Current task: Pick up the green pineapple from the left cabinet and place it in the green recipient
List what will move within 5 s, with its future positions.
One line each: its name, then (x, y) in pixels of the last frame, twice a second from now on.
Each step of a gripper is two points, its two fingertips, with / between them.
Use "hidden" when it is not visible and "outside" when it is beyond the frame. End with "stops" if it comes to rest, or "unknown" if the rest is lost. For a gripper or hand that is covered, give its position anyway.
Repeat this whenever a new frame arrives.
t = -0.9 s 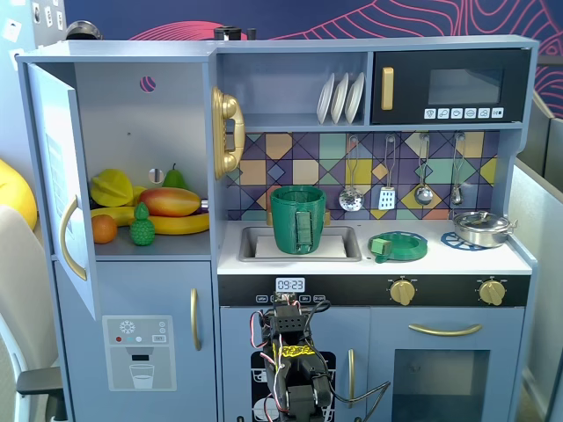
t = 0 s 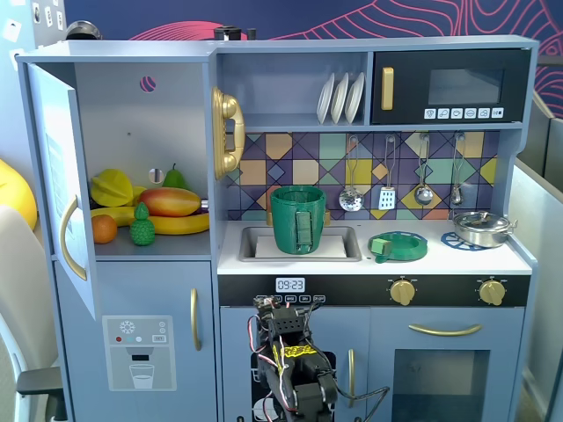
gripper: (281, 375)/(275, 377) (239, 310)/(229, 313) (220, 252)/(208, 256) (207, 218)/(186, 225) (193, 213)/(167, 220) (179, 220)/(153, 229) (168, 216)/(141, 225) (161, 216)/(132, 224) (157, 222)/(128, 233) (145, 217)/(121, 227) (151, 213)/(144, 220)

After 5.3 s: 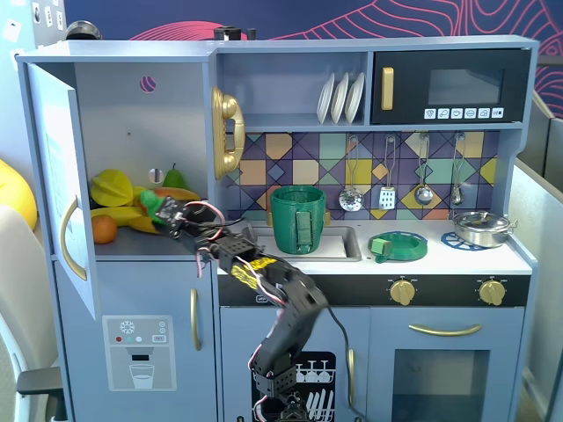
green toy pineapple: (154, 207) (232, 161) (302, 149) (343, 142) hidden hidden hidden hidden hidden hidden hidden
gripper: (164, 190)/(158, 198) (240, 145)/(231, 150) (319, 121)/(308, 121) (371, 154)/(361, 154) (334, 164)/(325, 163) (314, 164)/(306, 163) (306, 168)/(296, 167) (306, 167)/(278, 160) (306, 166)/(277, 159) (305, 261)/(277, 258) (305, 361)/(284, 362)

